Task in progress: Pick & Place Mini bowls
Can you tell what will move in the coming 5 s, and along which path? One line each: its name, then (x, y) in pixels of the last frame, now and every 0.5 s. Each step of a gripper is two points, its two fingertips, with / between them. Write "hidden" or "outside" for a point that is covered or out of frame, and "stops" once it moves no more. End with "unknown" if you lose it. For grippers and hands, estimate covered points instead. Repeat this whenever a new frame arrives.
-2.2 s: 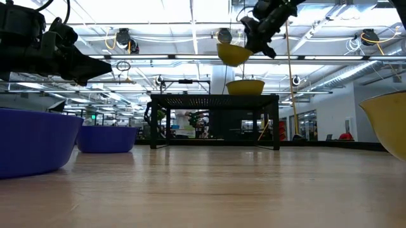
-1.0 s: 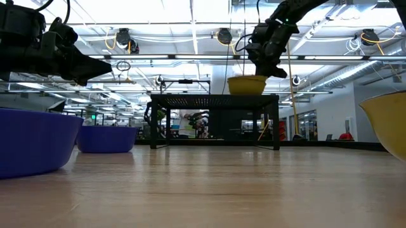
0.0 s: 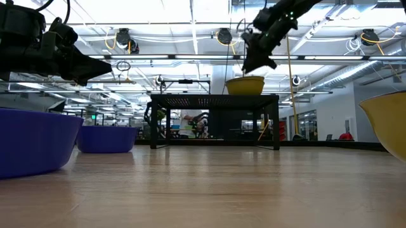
robot's right gripper: (244, 67)/(246, 69) (245, 11)/(246, 15) outside outside/(296, 22) (378, 33)/(349, 56) outside/(387, 73) outside/(393, 109) outside/(402, 132) (402, 133)/(377, 134) (400, 133)/(371, 134) (402, 133)/(371, 134)

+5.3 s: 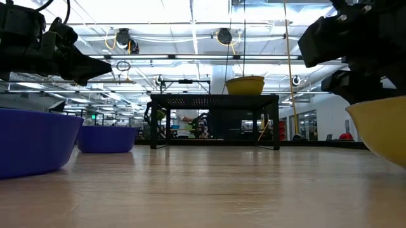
yellow mini bowl: (388, 129) (388, 129) (387, 130) (387, 130) (387, 114) (381, 62) (328, 15) (266, 3) (228, 14) (218, 46) (238, 66)
robot's right gripper: outside/(377, 134) (402, 133)/(382, 134) (398, 133)/(386, 133) (397, 133)/(385, 133) outside/(404, 122) (363, 66)/(362, 66) (298, 25)/(298, 25) (241, 4)/(241, 4) (219, 11)/(219, 11) (230, 52)/(230, 53) (251, 66)/(251, 66)

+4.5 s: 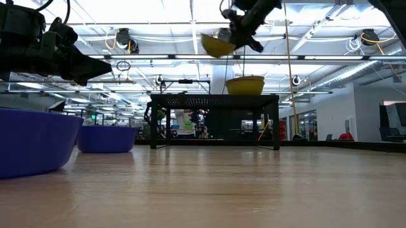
yellow mini bowl: (218, 46) (238, 66) (242, 81) stops
robot's left gripper: (113, 68)/(111, 66) (113, 68)/(111, 66) (113, 68)/(111, 66) (113, 68)/(111, 66) (113, 68)/(111, 66) (113, 68)/(111, 66) (113, 67)/(111, 65) (112, 52)/(111, 48) (114, 71)/(114, 66) (101, 116)/(108, 109) (96, 141)/(103, 138)
robot's right gripper: (230, 52)/(230, 53) (251, 66)/(251, 66) (256, 81)/(256, 81) (252, 73)/(256, 75) (257, 38)/(261, 40) (271, 9)/(271, 13) (296, 54)/(295, 55) (298, 56)/(298, 56) stops

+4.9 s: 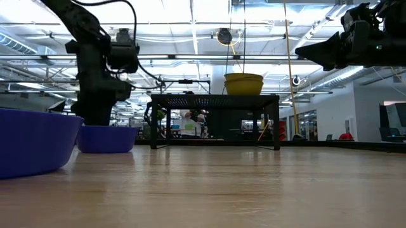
purple mini bowl: (105, 139) (105, 139) (106, 139) (106, 139) (106, 139) (106, 139) (106, 139) (107, 139) (108, 137) (115, 128) (139, 57)
robot's left gripper: (97, 138)/(105, 134) (106, 139)/(107, 139) (120, 136)/(117, 137) (115, 143)/(111, 143) (116, 142)/(111, 143) (115, 142)/(112, 143) (114, 142)/(114, 143) (115, 142)/(114, 142) (117, 142)/(116, 142) (124, 124)/(124, 124) (141, 58)/(141, 57)

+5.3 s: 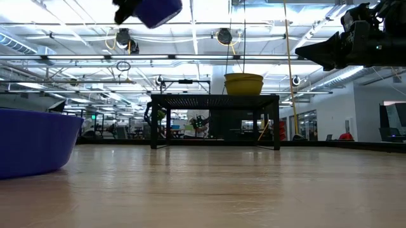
purple mini bowl: (157, 10) (178, 57) (183, 85) stops
robot's left gripper: (156, 22)/(157, 22) (172, 63)/(172, 63) (176, 91)/(176, 91) (176, 92)/(178, 90) (164, 60)/(167, 57) (123, 38)/(125, 32) (81, 86)/(81, 82) (42, 121)/(39, 121) (40, 139)/(34, 139) (121, 126)/(119, 127) (127, 113)/(126, 113)

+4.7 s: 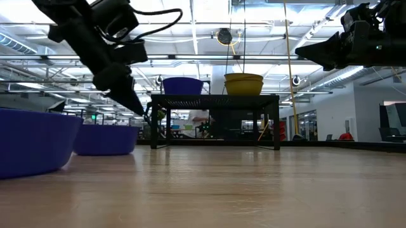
robot's left gripper: (145, 112)/(144, 113) (116, 117)/(113, 116) (106, 135)/(103, 135) (112, 137)/(109, 137) stops

